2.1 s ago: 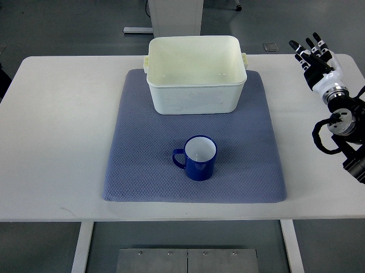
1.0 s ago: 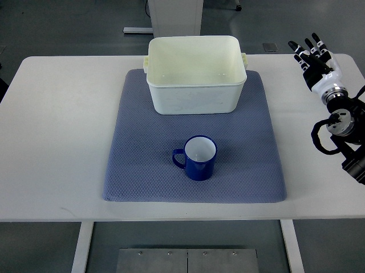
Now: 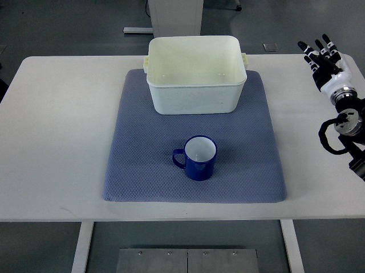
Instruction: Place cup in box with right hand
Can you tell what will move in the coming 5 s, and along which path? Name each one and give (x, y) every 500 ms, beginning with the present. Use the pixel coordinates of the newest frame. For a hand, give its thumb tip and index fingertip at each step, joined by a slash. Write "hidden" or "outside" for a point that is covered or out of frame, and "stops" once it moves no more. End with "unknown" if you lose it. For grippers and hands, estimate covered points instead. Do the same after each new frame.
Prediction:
right robot hand: (299, 43)/(324, 35) (309, 66)/(332, 46) (319, 91)/(341, 58) (322, 130)/(339, 88) (307, 160)/(322, 112) (281, 174)/(296, 122) (255, 182)/(268, 128) (227, 182)/(239, 128) (216, 182)/(228, 128) (253, 147)/(267, 103) (308, 92)/(325, 64)

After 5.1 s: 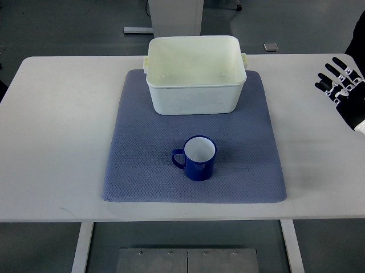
blue enamel cup: (198, 158) (198, 158) (198, 158) (198, 158) (198, 158) (198, 158) (197, 158) (196, 158) (202, 151) (231, 130) (255, 94)
right robot hand: (315, 84)/(334, 58) (296, 141)/(299, 99) (262, 183)/(255, 138) (237, 182)/(230, 140) (213, 179)/(207, 140) (200, 174)/(197, 136) (192, 174)/(191, 134) (185, 172)/(185, 135) (189, 163)/(188, 132) (216, 141)/(217, 111) (237, 103)/(241, 75)

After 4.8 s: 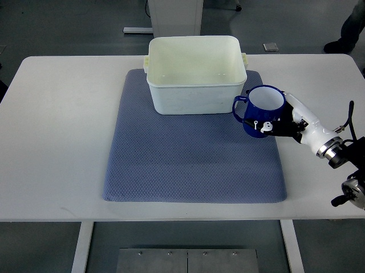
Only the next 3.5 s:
blue enamel cup: (262, 111) (246, 70) (229, 30) (221, 37) (212, 45) (200, 68) (198, 86) (201, 89)
right robot hand: (244, 121)/(247, 92) (228, 78)/(233, 52) (212, 36)/(219, 12) (203, 41)/(212, 19) (195, 47)/(205, 27) (186, 54)/(206, 28) (194, 41)/(222, 13) (234, 16)/(263, 2)

